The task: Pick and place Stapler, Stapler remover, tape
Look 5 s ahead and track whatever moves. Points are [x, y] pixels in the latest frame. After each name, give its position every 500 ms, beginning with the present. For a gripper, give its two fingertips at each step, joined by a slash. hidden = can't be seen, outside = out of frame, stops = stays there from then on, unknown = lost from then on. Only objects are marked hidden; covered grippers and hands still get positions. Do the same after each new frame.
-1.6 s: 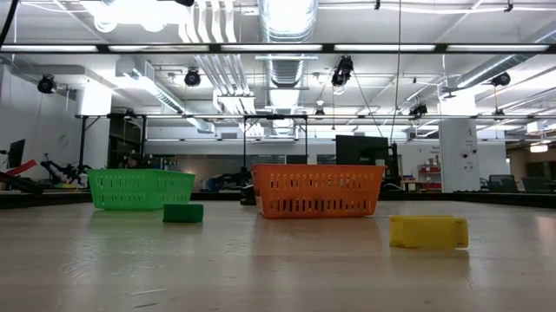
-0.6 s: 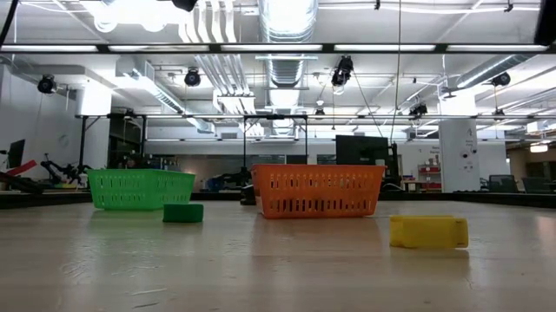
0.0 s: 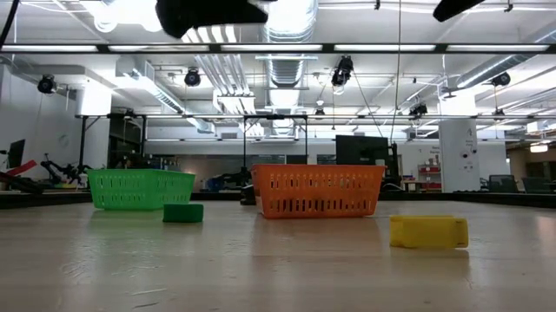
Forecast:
green tape roll: [183, 213] [183, 213] [183, 213] [183, 213] [183, 213] [183, 213] [183, 213] [183, 213] [184, 206] [180, 171] [158, 135]
robot's left gripper: [265, 13]/outside [253, 56]/[254, 37] [204, 125]/[196, 121] [187, 147]/[176, 147] [186, 150]/[174, 150] [184, 175]/[173, 175] [192, 195]/[181, 194] [193, 210]/[182, 212] [191, 208]/[188, 209] [193, 158]/[192, 159] [156, 142]/[160, 144]
robot's right gripper: [436, 19]/[436, 19] [398, 48]/[398, 48] [394, 57]/[394, 57] [359, 35]/[359, 35] [374, 32]/[374, 32] [376, 39]/[376, 39] [376, 39]/[376, 39] [378, 47]/[378, 47] stops

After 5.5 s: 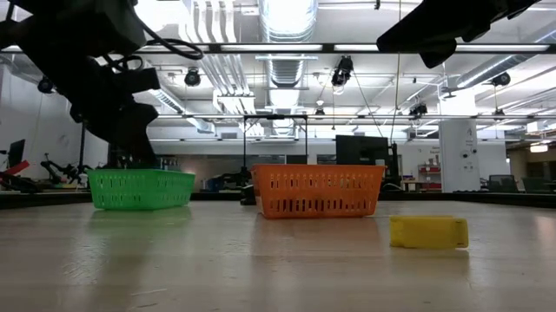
yellow staple remover: [428, 232] [428, 232] [428, 232] [428, 232] [428, 232] [428, 232] [392, 203] [293, 160] [209, 137] [164, 149] hidden
robot's left gripper: [148, 157]/[155, 160] [179, 140]/[190, 138] [237, 105]/[233, 86] [344, 133]/[349, 112] [419, 208]/[444, 206] [420, 224]/[438, 229] [404, 197]/[408, 198] [288, 156]/[288, 158] [204, 125]/[206, 128] [158, 150]/[164, 151] [152, 171]/[160, 172]
robot's right gripper: [378, 47]/[378, 47] [400, 64]/[400, 65] [434, 106]/[417, 127] [392, 26]/[383, 44] [395, 17]/[391, 30] [395, 26]/[392, 37] [395, 27]/[392, 37] stops

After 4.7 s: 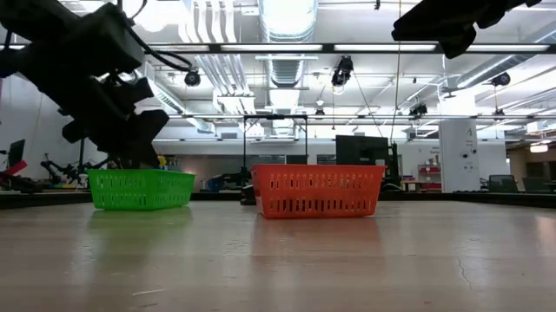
black stapler: [266, 195] [266, 195] [266, 195] [266, 195] [266, 195] [266, 195] [253, 174] [227, 150] [170, 143] [155, 165] hidden
robot's left gripper: [153, 162]/[159, 163] [155, 170]/[168, 170] [221, 118]/[234, 112] [249, 150]/[259, 149] [256, 178]/[266, 181] [255, 192]/[263, 195] [255, 191]/[260, 193] [213, 140]/[219, 141] [152, 139]/[159, 139] [137, 160]/[146, 160] [152, 155]/[165, 153]
robot's right gripper: [394, 31]/[393, 37] [394, 31]/[393, 36] [394, 31]/[393, 37] [395, 36]/[394, 41] [396, 40]/[395, 44] [396, 40]/[395, 44] [396, 41]/[395, 45] [397, 46]/[396, 49] [395, 38]/[394, 42] stops

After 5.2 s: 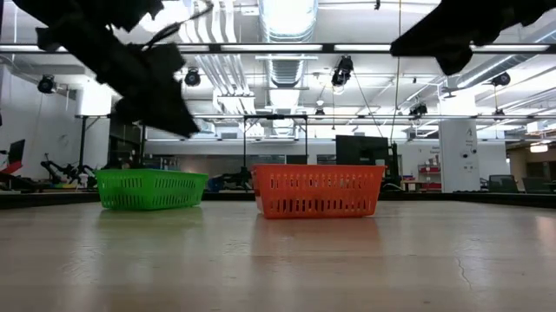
robot's left gripper: [190, 133]/[198, 128] [207, 86]/[207, 85] [155, 78]/[155, 78] [131, 74]/[130, 74] [126, 75]/[125, 74] stops
robot's right gripper: [392, 48]/[391, 51] [391, 73]/[391, 73] [431, 62]/[431, 62] [440, 67]/[440, 67] [459, 59]/[459, 60] [453, 80]/[453, 80] stops

